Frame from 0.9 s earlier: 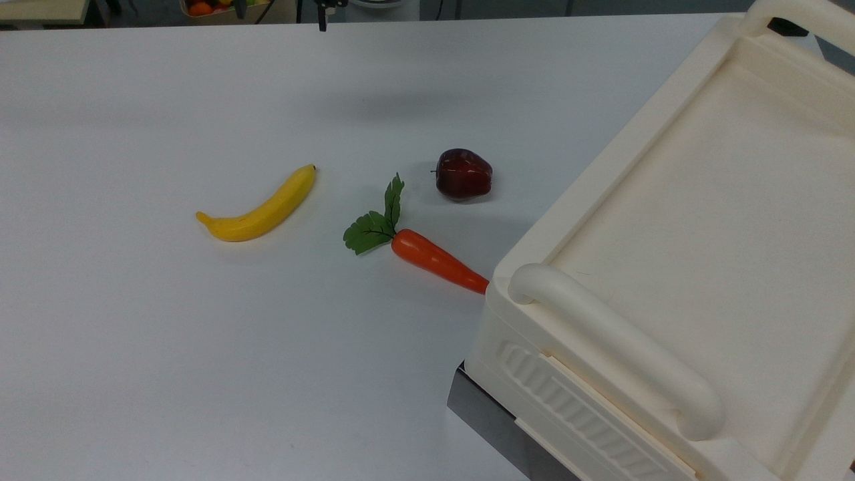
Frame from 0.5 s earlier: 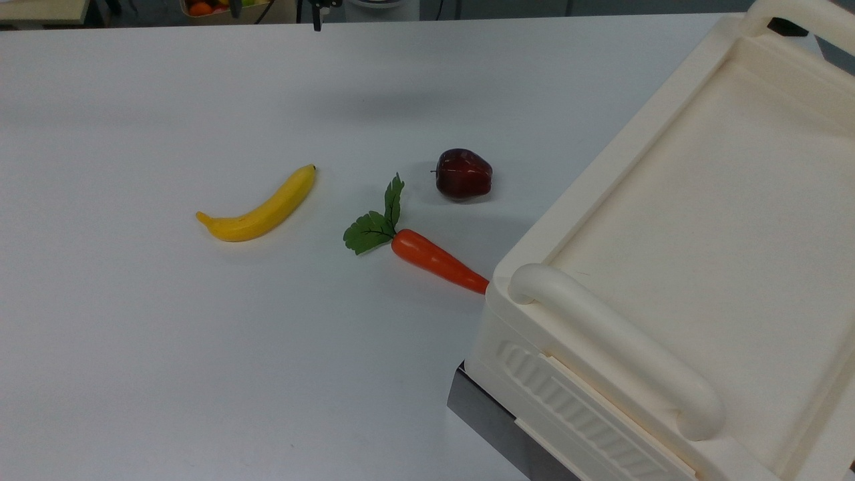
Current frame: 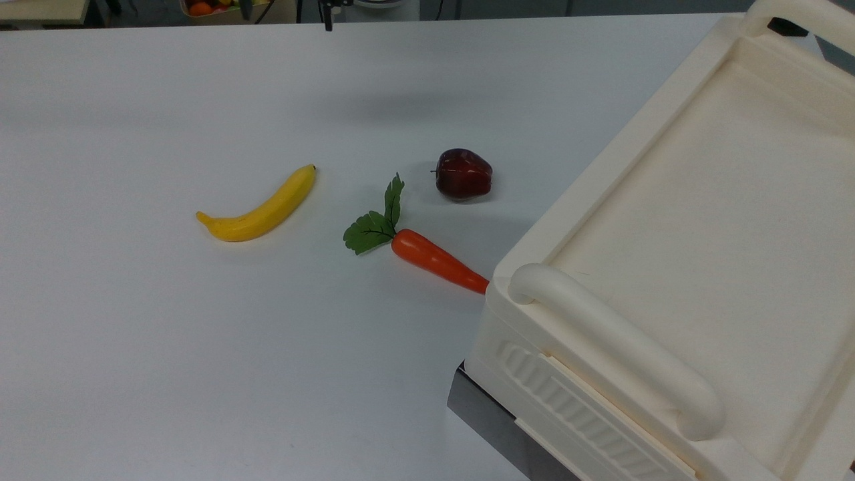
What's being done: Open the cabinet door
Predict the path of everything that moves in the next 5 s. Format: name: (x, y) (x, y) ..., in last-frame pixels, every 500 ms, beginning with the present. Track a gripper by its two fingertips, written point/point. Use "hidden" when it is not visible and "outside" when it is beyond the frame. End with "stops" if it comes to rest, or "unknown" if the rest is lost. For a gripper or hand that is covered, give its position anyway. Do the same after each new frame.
gripper: (252, 23)/(328, 34) (342, 38)/(421, 31) (450, 80)/(525, 55) (507, 83)/(569, 44) (551, 104)/(597, 62) (612, 125)/(651, 85) (635, 125)/(661, 100) (647, 118)/(656, 110) (641, 114)/(648, 107) (611, 103)/(623, 93) (539, 61)/(585, 27)

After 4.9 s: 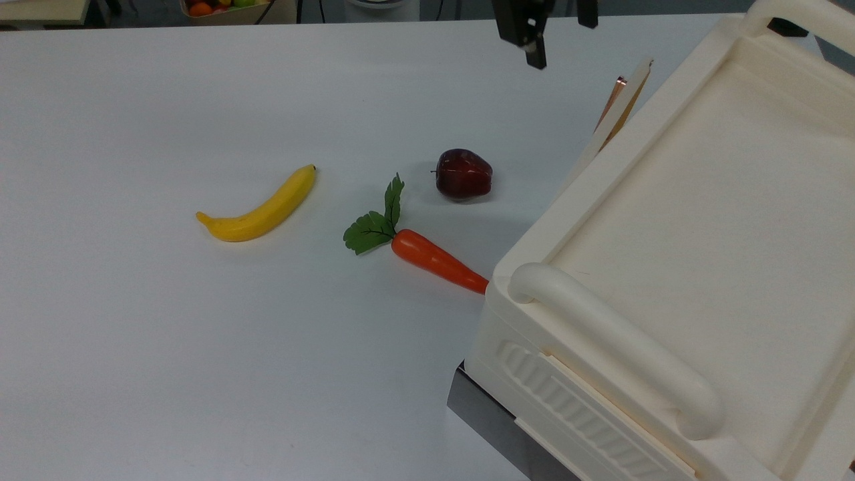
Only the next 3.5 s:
cream cabinet door with copper handle: (583, 178) (577, 175) (571, 172) (562, 171) (524, 171) (459, 177) (411, 194) (390, 210)
gripper: (543, 68)/(588, 33) (555, 25)/outside (654, 33)/outside (656, 70)/(706, 26) (589, 90)/(646, 46) (480, 41)/(547, 2) (385, 37)/(458, 8) (304, 54)/(382, 43)

